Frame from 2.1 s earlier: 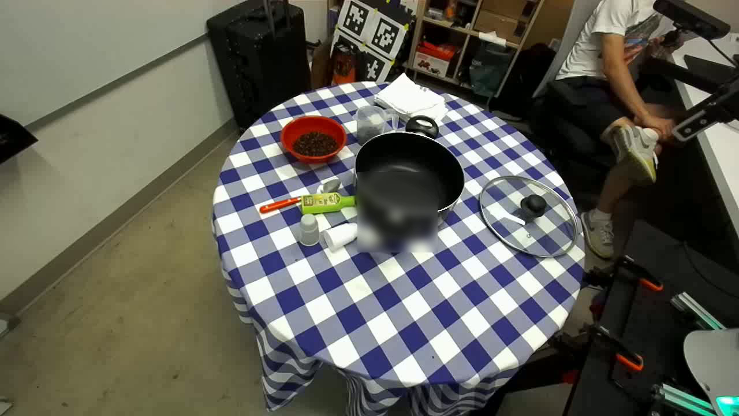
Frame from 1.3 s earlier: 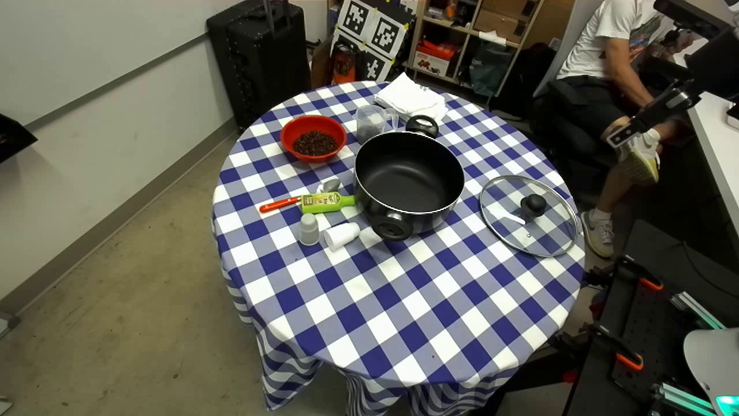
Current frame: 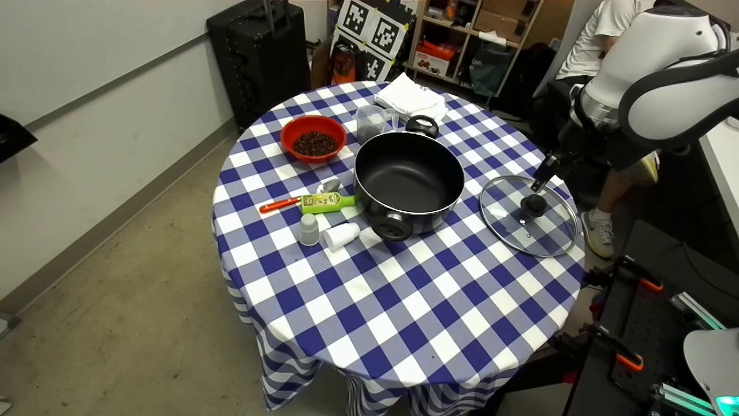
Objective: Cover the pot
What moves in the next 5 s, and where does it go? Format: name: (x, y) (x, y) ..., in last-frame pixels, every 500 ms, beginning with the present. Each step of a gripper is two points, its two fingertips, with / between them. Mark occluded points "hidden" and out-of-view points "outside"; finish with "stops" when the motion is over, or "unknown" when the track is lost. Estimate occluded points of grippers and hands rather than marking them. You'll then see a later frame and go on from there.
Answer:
glass lid with black knob: (529, 216) (529, 216) (529, 216) (530, 213) (531, 209) (540, 188) (555, 138) (534, 119) (481, 131) (438, 139) (414, 140)
gripper: (557, 177)/(534, 190) (552, 191)/(529, 204) (550, 198)/(526, 210) (541, 203)/(522, 212) (538, 205)/(525, 210) (557, 179)/(543, 184) (579, 119)/(568, 127) (564, 87)/(560, 104) (501, 101)/(503, 121) (447, 110)/(449, 129) (419, 113)/(418, 133)

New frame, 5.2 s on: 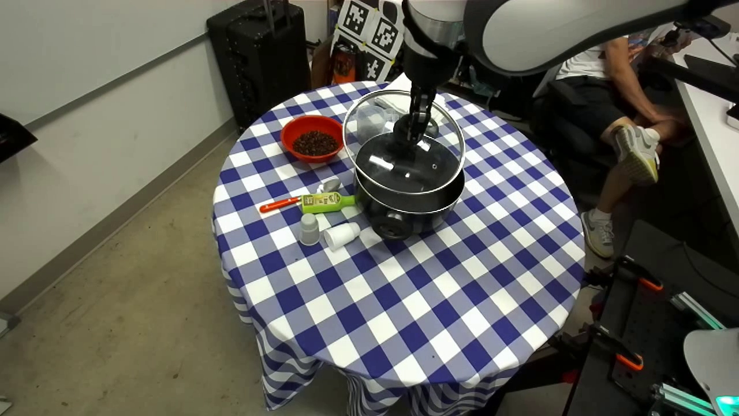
glass lid with black knob: (404, 141) (408, 145) (411, 146) (413, 152) (414, 157) (413, 160) stops
gripper: (414, 117)/(413, 136) (416, 122)/(414, 139) (420, 124)/(417, 141) (422, 129)/(419, 146) (424, 135)/(421, 152) (420, 138)/(417, 154) (423, 142)/(420, 158) stops

